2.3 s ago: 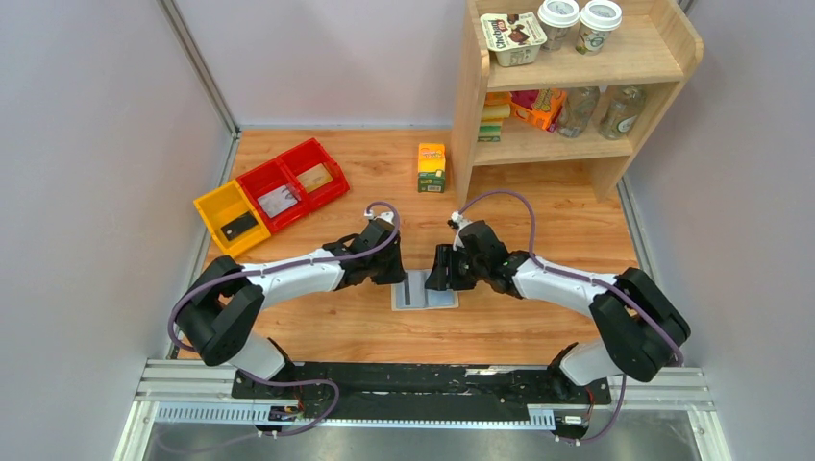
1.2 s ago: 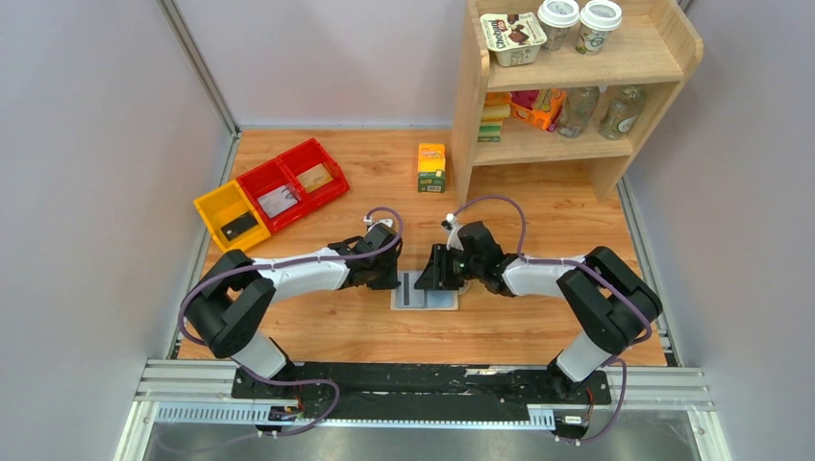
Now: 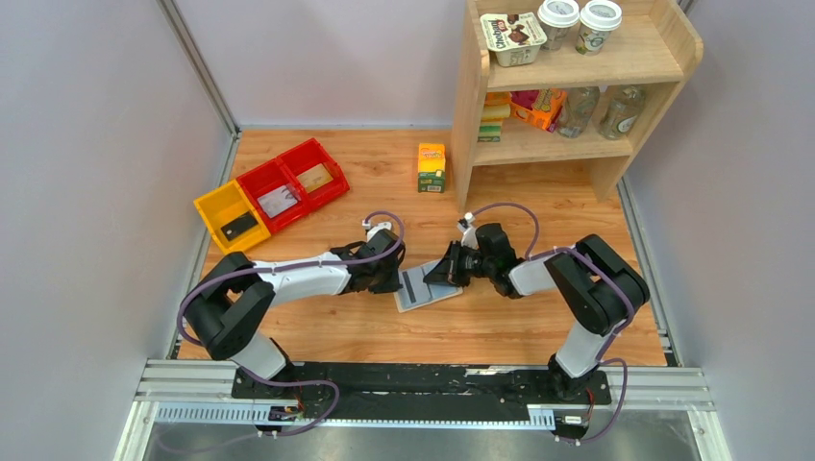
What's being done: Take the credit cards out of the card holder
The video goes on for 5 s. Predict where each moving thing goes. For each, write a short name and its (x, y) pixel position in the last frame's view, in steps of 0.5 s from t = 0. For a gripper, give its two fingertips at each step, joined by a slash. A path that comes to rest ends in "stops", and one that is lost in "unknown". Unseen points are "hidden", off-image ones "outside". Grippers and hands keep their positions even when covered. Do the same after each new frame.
silver credit card: (425, 284) (427, 283) (428, 283) (429, 283) (433, 281) (445, 271) (431, 270) (416, 272) (406, 276) (392, 263) (350, 238)
robot's left gripper: (397, 287)/(397, 287) (396, 287)/(398, 287) (413, 280)/(415, 279) (415, 289)/(415, 289) (416, 289)/(416, 289) (406, 287)/(415, 286) (375, 256)/(396, 246) (384, 266)/(404, 254) (396, 263)/(401, 259) (389, 248)/(389, 248) (342, 222)/(342, 222)
robot's right gripper: (424, 278)/(424, 278) (432, 276)/(432, 276) (432, 276)/(432, 276) (431, 279)/(433, 280) (436, 276)/(436, 276) (456, 264)/(456, 264) (437, 271)/(437, 271) (417, 277)/(417, 277) (408, 282)/(408, 282) (412, 276)/(423, 263) (455, 243)/(493, 233)

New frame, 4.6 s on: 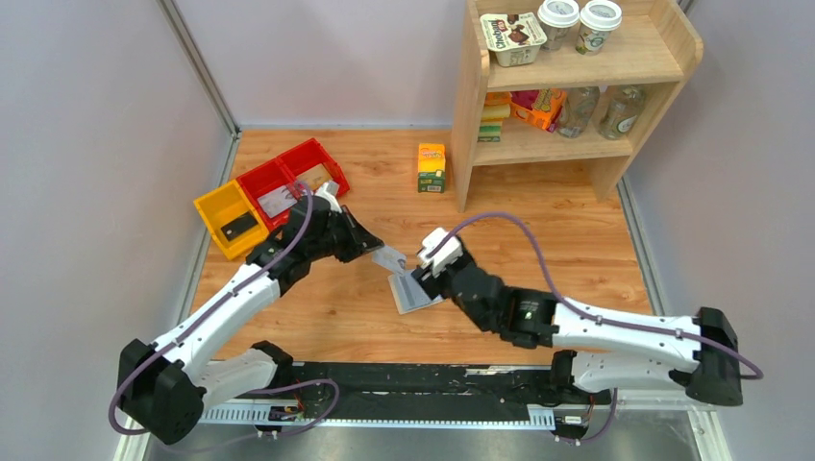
silver credit card: (388, 260) (339, 232) (312, 218) (290, 208) (276, 201) stops
robot's left gripper: (381, 242)/(381, 242) (331, 217)/(331, 217) (272, 192)/(272, 192) (265, 174)/(265, 174) (266, 184)/(278, 173) (252, 188)/(271, 173) (286, 216)/(313, 209) (278, 249)/(308, 245) (280, 254)/(312, 252) (303, 252)/(331, 252) (310, 254)/(337, 253)
robot's right gripper: (420, 266)/(440, 248) (462, 243)/(500, 235) (498, 238)/(534, 242) (496, 241)/(531, 245) (495, 241)/(530, 246) (491, 243)/(526, 247) (453, 268)/(486, 259) (413, 285)/(435, 274) (407, 300)/(425, 289) (415, 294)/(422, 290) (408, 297)/(429, 287)

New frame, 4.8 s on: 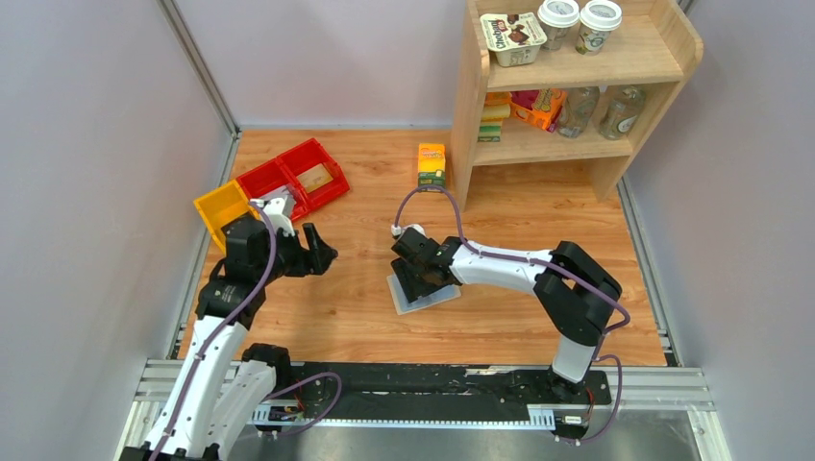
grey-blue card holder: (424, 287) (424, 287) (424, 287) (424, 288) (424, 289) (430, 287) (441, 284) (444, 284) (444, 284) (432, 286) (428, 287)
robot's left gripper: (309, 253)/(336, 252) (313, 256)/(339, 253) (332, 259)/(357, 257) (368, 270)/(390, 266) (401, 279)/(404, 278) (406, 282)/(408, 281) (404, 285)/(405, 285) (399, 277)/(405, 276) stops
robot's right gripper: (410, 296)/(429, 287) (405, 299)/(431, 286) (411, 296)/(429, 289) (422, 288)/(433, 286) (423, 287)/(433, 285) (426, 284)/(437, 283) (468, 277)/(485, 275) (448, 266)/(468, 264) (439, 275)/(456, 271) (423, 293)/(436, 289) (423, 279)/(437, 277)

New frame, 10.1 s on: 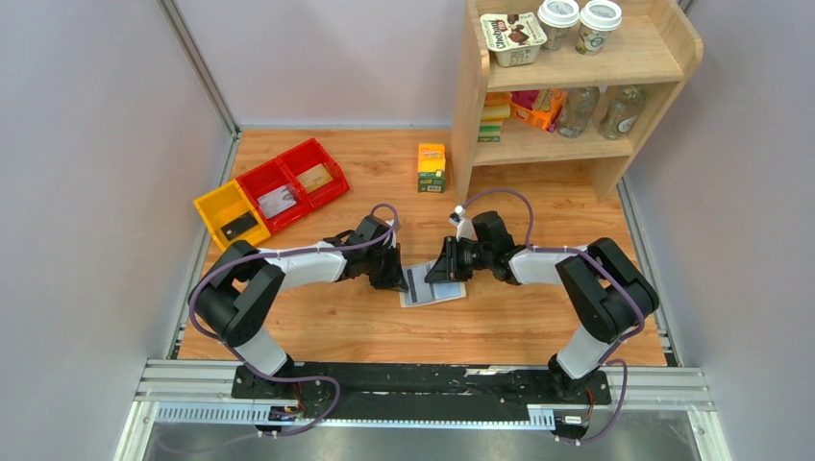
robot's left gripper: (407, 290)/(407, 290) (407, 290)/(407, 290) (401, 287)/(407, 286) (407, 281)/(413, 280) (414, 283)/(419, 283) (419, 284)/(423, 283) (424, 284)/(426, 284) (414, 281)/(420, 281) stops

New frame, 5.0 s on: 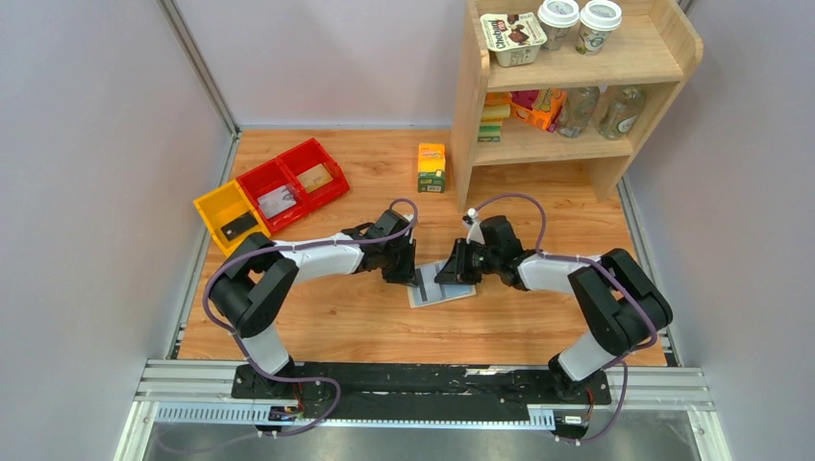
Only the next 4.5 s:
grey-blue card holder: (441, 283) (439, 281) (439, 283) (442, 282) (440, 285) (430, 290) (419, 293) stops
robot's left gripper: (418, 285)/(418, 285) (415, 286)/(415, 286) (415, 285)/(415, 285) (417, 284)/(417, 284) (414, 285)/(419, 285) (385, 296)/(390, 295) (387, 283)/(397, 282) (396, 287)/(407, 286) (392, 287)/(405, 286) (389, 289)/(403, 288)
robot's right gripper: (434, 279)/(436, 280) (432, 279)/(433, 279) (435, 280)/(435, 280) (438, 280)/(439, 280) (446, 278)/(453, 279) (418, 290)/(424, 290) (427, 271)/(439, 272) (437, 281)/(448, 283) stops

